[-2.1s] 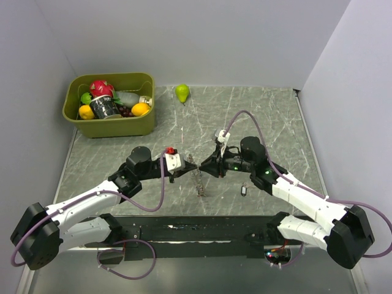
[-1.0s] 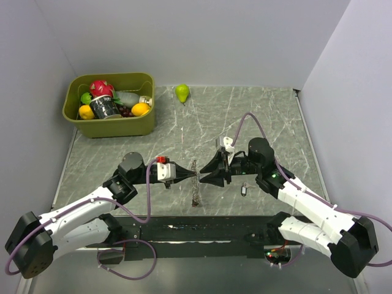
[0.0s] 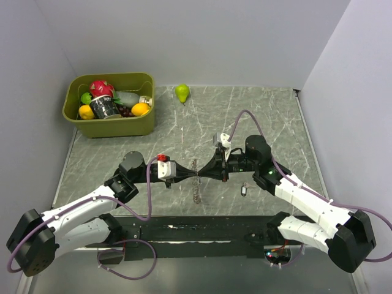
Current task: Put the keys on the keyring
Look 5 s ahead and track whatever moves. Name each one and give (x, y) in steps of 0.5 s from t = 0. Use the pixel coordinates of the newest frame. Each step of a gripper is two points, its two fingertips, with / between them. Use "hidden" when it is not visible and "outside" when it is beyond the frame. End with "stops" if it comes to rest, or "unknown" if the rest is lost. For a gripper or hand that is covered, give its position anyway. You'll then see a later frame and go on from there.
large metal keyring with tagged keys: (196, 181) (198, 181) (198, 178) (200, 181) (202, 183) (201, 183) (201, 181) (202, 179) (204, 176) (203, 174) (201, 174)
robot's left gripper: (197, 174)/(197, 174) (197, 169)/(197, 170) (196, 160)/(198, 168) (198, 164)/(198, 172) (201, 168)/(200, 174) (202, 171)/(201, 174) (202, 172)/(202, 172) (203, 171)/(203, 171) (205, 168)/(205, 168) (204, 165)/(204, 165) (203, 165)/(203, 165)
robot's right gripper: (198, 173)/(198, 173) (198, 170)/(198, 170) (201, 171)/(201, 171) (202, 173)/(202, 173) (202, 174)/(202, 174) (202, 174)/(202, 174) (202, 172)/(202, 172) (201, 170)/(204, 159) (206, 167)/(210, 154) (207, 167)/(208, 160) (207, 165)/(207, 165)

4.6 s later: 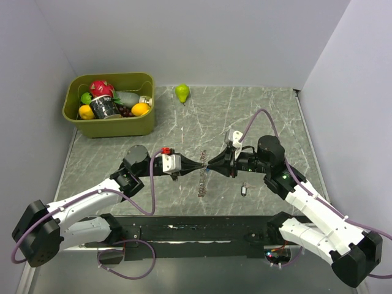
robot's right gripper: (207, 166)/(208, 162) (207, 166)/(207, 166) (205, 167)/(205, 167) (208, 172)/(212, 157) (206, 173)/(207, 163) (204, 172)/(204, 166) (204, 169)/(204, 169) stops

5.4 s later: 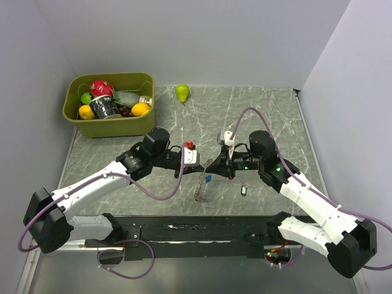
large metal keyring with tagged keys: (203, 180) (204, 177) (205, 174) (204, 175) (205, 176) (200, 182) (202, 186) (204, 187) (204, 188) stops
robot's left gripper: (204, 170)/(204, 170) (205, 170)/(205, 170) (205, 165)/(205, 165) (204, 165)/(204, 165) (202, 168)/(202, 168) (200, 173)/(200, 173) (204, 177)/(204, 177) (208, 180)/(208, 180) (209, 183)/(209, 183) stops
robot's right gripper: (205, 170)/(205, 170) (205, 169)/(208, 159) (207, 169)/(210, 160) (209, 166)/(209, 166) (210, 170)/(214, 159) (209, 163)/(219, 154) (213, 165)/(224, 161) (213, 170)/(222, 169) (210, 174)/(216, 173) (210, 177)/(214, 177) (210, 177)/(210, 177)

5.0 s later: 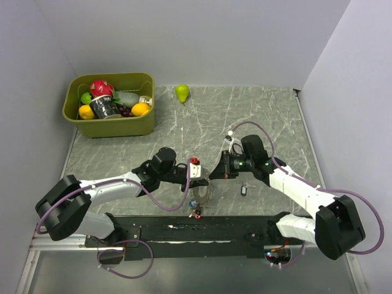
large metal keyring with tagged keys: (201, 187) (203, 184) (204, 181) (205, 178) (205, 175) (205, 171) (206, 167) (208, 166) (209, 168) (205, 174) (205, 178)
robot's left gripper: (208, 184)/(208, 184) (209, 182)/(209, 183) (205, 174)/(206, 191) (197, 159)/(199, 173) (201, 161)/(200, 168) (202, 162)/(202, 165) (208, 163)/(208, 166) (210, 162)/(210, 162) (209, 161)/(209, 161) (205, 167)/(205, 167) (206, 171)/(206, 171)
robot's right gripper: (210, 177)/(210, 177) (210, 175)/(210, 175) (209, 171)/(209, 171) (209, 171)/(209, 171) (208, 168)/(208, 168) (209, 164)/(209, 164) (210, 160)/(210, 160) (211, 159)/(211, 159) (210, 161)/(216, 157) (209, 163)/(215, 157) (208, 170)/(211, 163)

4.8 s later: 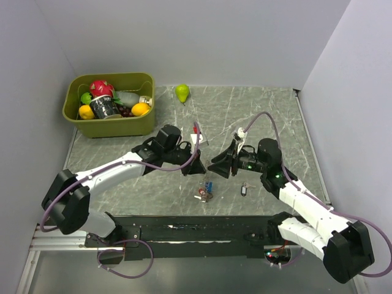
robot's left gripper: (205, 172)/(205, 172) (206, 170)/(206, 170) (206, 172)/(206, 172) (206, 172)/(206, 172) (204, 163)/(206, 171) (198, 155)/(197, 166) (204, 160)/(203, 167) (209, 158)/(208, 164) (212, 157)/(212, 157) stops
robot's right gripper: (208, 167)/(211, 160) (208, 172)/(209, 167) (207, 170)/(207, 170) (207, 170)/(207, 170) (210, 163)/(210, 163) (210, 162)/(210, 162) (211, 158)/(211, 158) (211, 158)/(211, 158) (211, 157)/(211, 157) (209, 164)/(211, 156) (211, 162)/(216, 148)

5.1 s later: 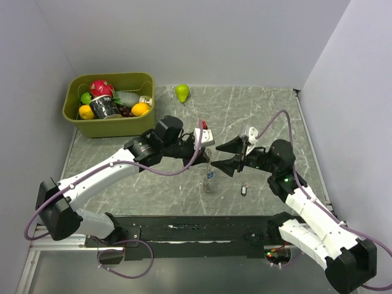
robot's left gripper: (209, 160)/(209, 160) (206, 162)/(206, 162) (207, 163)/(207, 163) (208, 163)/(208, 163) (207, 153)/(209, 162) (191, 145)/(194, 154) (198, 150)/(198, 158) (203, 154)/(203, 160) (204, 151)/(204, 157) (204, 151)/(204, 157) (206, 154)/(206, 157)
robot's right gripper: (211, 162)/(216, 148) (209, 166)/(211, 159) (208, 164)/(208, 162) (207, 164)/(207, 164) (207, 161)/(207, 161) (209, 157)/(209, 157) (209, 154)/(209, 154) stops

